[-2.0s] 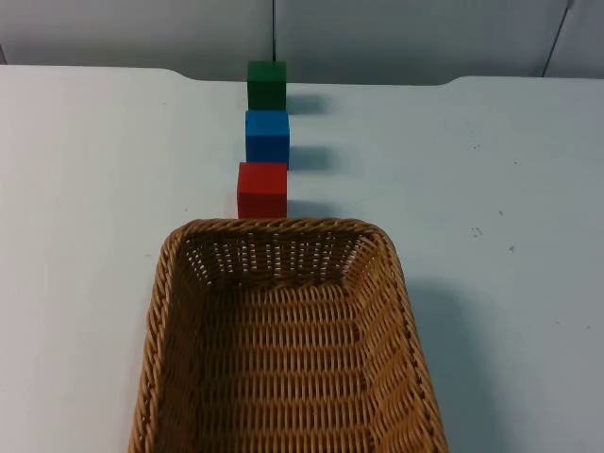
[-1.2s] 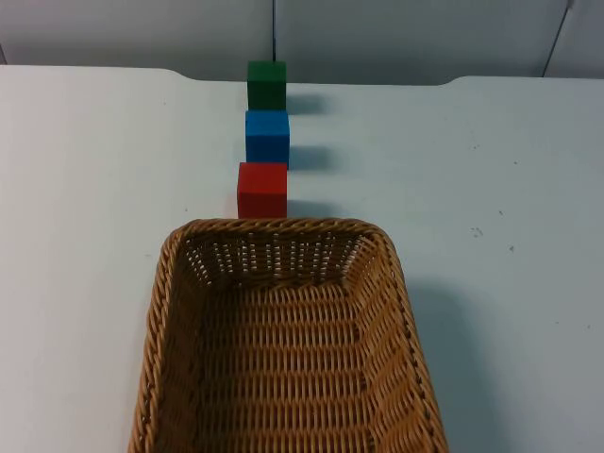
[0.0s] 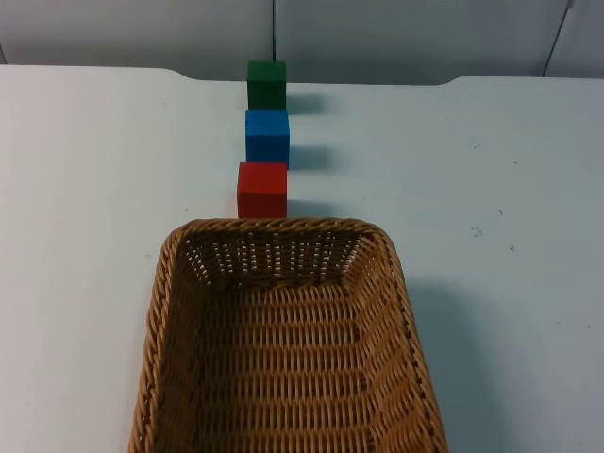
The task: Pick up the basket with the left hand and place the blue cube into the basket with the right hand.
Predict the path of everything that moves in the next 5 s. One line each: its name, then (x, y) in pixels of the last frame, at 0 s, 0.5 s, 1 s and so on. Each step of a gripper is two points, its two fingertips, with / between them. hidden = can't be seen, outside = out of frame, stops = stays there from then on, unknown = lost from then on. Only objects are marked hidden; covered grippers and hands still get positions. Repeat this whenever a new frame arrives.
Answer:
wicker basket: (286, 357) (286, 357) (286, 357) (286, 357) (286, 357) (286, 357) (286, 357) (287, 360) (290, 367) (297, 362) (200, 315)
robot's left gripper: outside outside/(8, 130) (3, 272)/(92, 261) (77, 343)/(166, 339) (94, 404)/(187, 405) (126, 414)/(216, 404) (132, 408)/(218, 398) (134, 411)/(214, 401) (167, 407)/(180, 405) (171, 406)/(183, 403) (76, 319)/(87, 314)

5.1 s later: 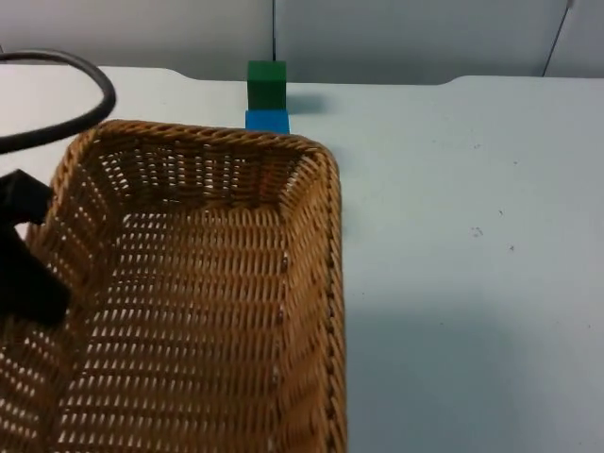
wicker basket: (176, 304) (112, 299) (112, 312) (95, 294) (82, 288) (85, 285) (88, 279) stops
robot's left gripper: (43, 318)/(55, 313) outside outside outside outside outside outside stops
robot's right gripper: outside outside outside outside outside outside (240, 68)/(316, 83) (235, 103)/(305, 120) (235, 127)/(302, 144) (243, 130)/(295, 142) (249, 132)/(289, 141)

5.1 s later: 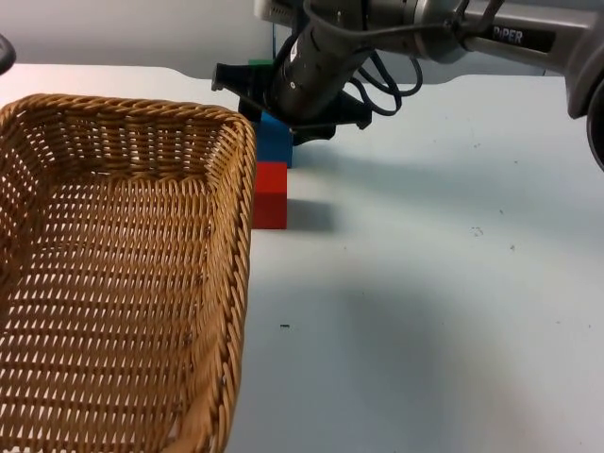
wicker basket: (92, 277) (92, 277) (93, 285) (94, 292) (92, 292) (92, 292) (91, 294) (90, 296) (83, 292) (72, 286) (59, 312)
blue cube: (272, 139) (279, 114) hidden hidden (129, 94) (139, 211) (139, 218) (138, 225) (130, 226) (118, 223) (109, 252)
robot's right gripper: (249, 131)/(289, 140) (253, 127)/(294, 136) outside outside (64, 114)/(124, 96) (108, 229)/(162, 205) (100, 231)/(155, 209) (80, 209)/(159, 179) (80, 31)/(168, 5) (321, 170)/(392, 115) outside

